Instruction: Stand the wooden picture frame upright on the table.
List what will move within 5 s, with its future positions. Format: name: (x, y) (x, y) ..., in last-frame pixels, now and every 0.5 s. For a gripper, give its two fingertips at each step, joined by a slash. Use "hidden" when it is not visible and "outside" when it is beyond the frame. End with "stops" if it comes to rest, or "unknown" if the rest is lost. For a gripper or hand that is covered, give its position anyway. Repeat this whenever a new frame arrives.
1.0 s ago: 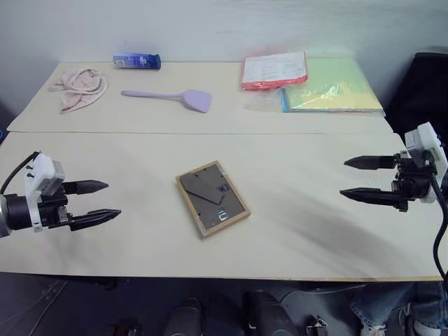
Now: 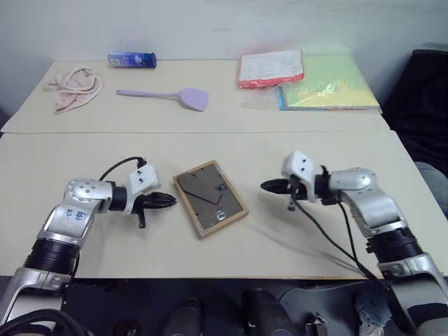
wooden picture frame: (211, 198) (217, 196) (216, 196) (226, 192) (229, 184) (232, 177) (236, 170) (241, 164) (245, 158) (245, 154) (238, 151)
left gripper: (176, 200)/(176, 202) (191, 188)/(192, 191) (185, 203)/(190, 206) (213, 213)/(218, 211) (218, 211)/(223, 210) (224, 210)/(227, 209) (227, 205)/(231, 204) (230, 197)/(233, 196) (232, 189)/(236, 187) (232, 187)/(235, 186) (204, 179)/(210, 191)
right gripper: (261, 185)/(261, 187) (246, 213)/(246, 215) (256, 211)/(256, 214) (246, 204)/(245, 208) (248, 178)/(244, 193) (251, 153)/(242, 177) (255, 152)/(249, 164) (271, 163)/(268, 154) (286, 173)/(287, 144) (260, 148)/(260, 139) (251, 155)/(247, 154)

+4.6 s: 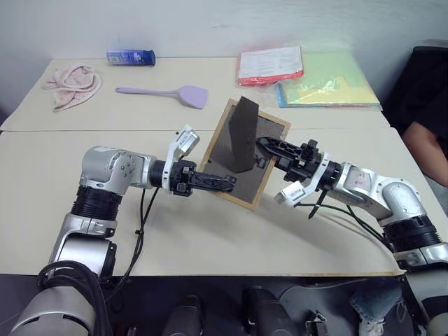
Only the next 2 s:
wooden picture frame: (244, 153) (237, 151) (230, 148) (229, 167) (232, 172)
left gripper: (231, 187)/(234, 186) (197, 177)/(203, 192) (163, 167)/(172, 198) (164, 161)/(173, 191) (165, 160)/(174, 189)
right gripper: (258, 147)/(257, 141) (249, 157)/(245, 157) (239, 167)/(232, 174) (269, 183)/(262, 199) (293, 188)/(286, 210)

